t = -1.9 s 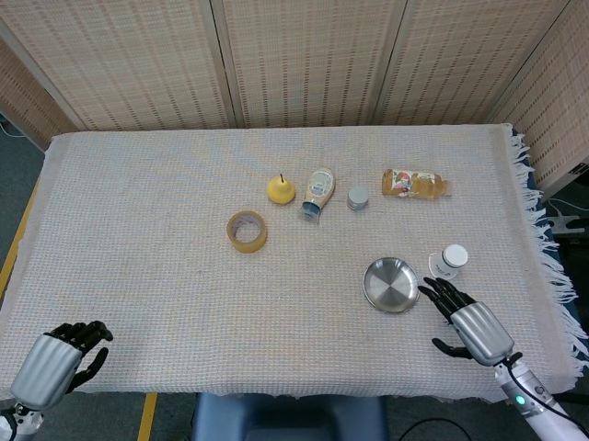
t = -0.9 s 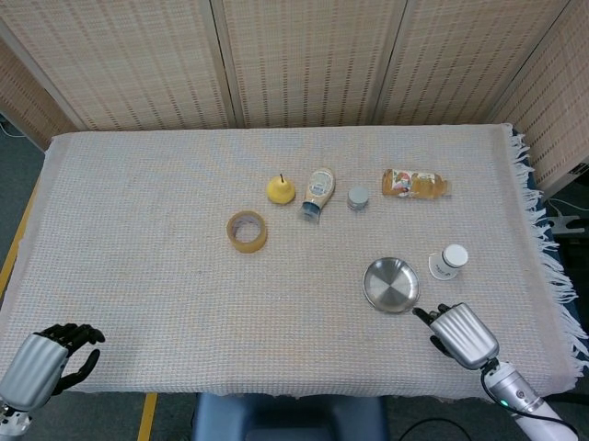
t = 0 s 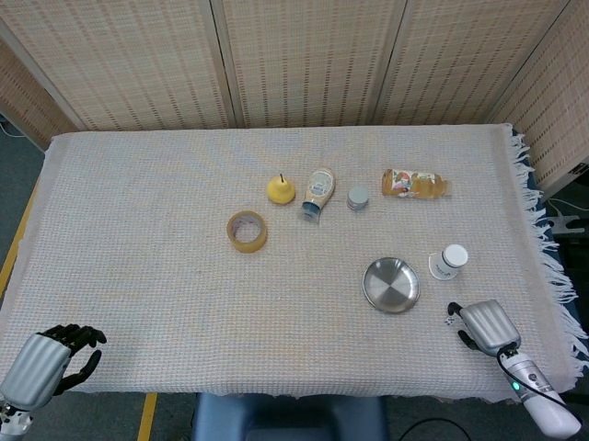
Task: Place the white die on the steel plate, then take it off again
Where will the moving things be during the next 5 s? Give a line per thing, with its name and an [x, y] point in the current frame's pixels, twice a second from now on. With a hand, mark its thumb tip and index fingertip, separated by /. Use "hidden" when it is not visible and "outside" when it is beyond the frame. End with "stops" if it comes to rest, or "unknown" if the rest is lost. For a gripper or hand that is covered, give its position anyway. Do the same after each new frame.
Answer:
white die: [450, 321] [450, 321] [450, 321] [447, 320] [437, 316] [409, 300] [391, 288] [385, 284] stops
right hand: [459, 332]/[450, 312] [458, 329]/[450, 311] [452, 326]/[445, 311] [448, 325]/[443, 313] [438, 322]/[434, 311] [410, 305]/[408, 294] [399, 300]/[389, 277] [417, 287]/[404, 255] [443, 268]/[433, 235] [449, 269]/[442, 239] [449, 268]/[444, 244]

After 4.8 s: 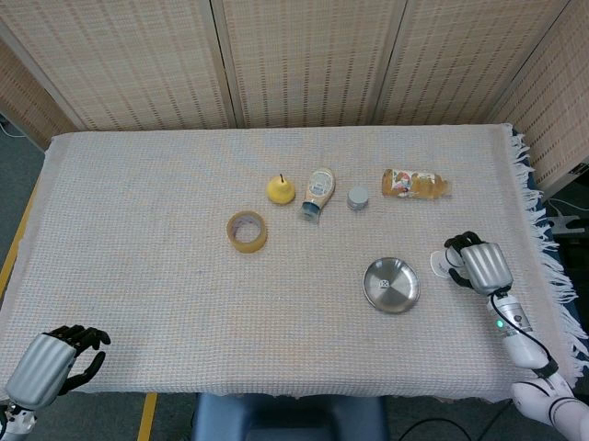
round steel plate: [391, 285] [391, 285] [391, 285] [393, 285] [394, 285] [394, 286] [398, 289] [401, 286] [401, 286] [402, 285] [407, 283]
white paper cup: [450, 261] [445, 255] [406, 276] [400, 281] [401, 277] [398, 283] [404, 282] [406, 280] [413, 274] [408, 282] [413, 272]
right hand: [450, 270]/[445, 245] [446, 266]/[443, 243] [410, 285]/[405, 262] [402, 291]/[395, 269] [401, 286]/[393, 265] [392, 293]/[385, 274] [398, 291]/[392, 273] [401, 289]/[394, 271] [407, 283]/[402, 266] [399, 291]/[393, 273] [407, 281]/[402, 264]

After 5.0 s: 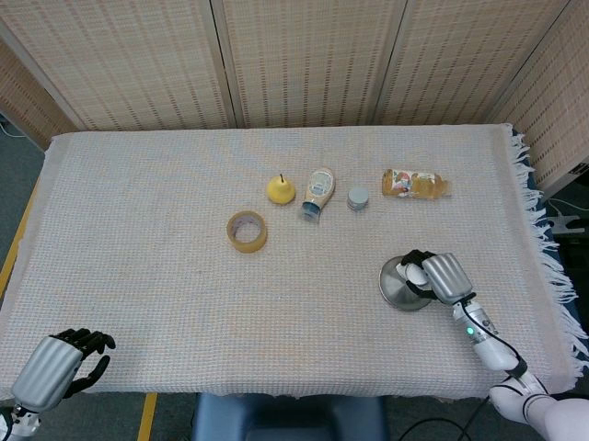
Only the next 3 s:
white paper cup: [413, 272] [409, 284] [410, 275] [448, 269] [458, 272] [452, 273] [452, 273]
right hand: [407, 281]/[402, 264] [399, 292]/[393, 275] [402, 285]/[397, 266] [440, 277]/[436, 259] [450, 279]/[446, 262] [448, 293]/[437, 248] [442, 299]/[429, 249]

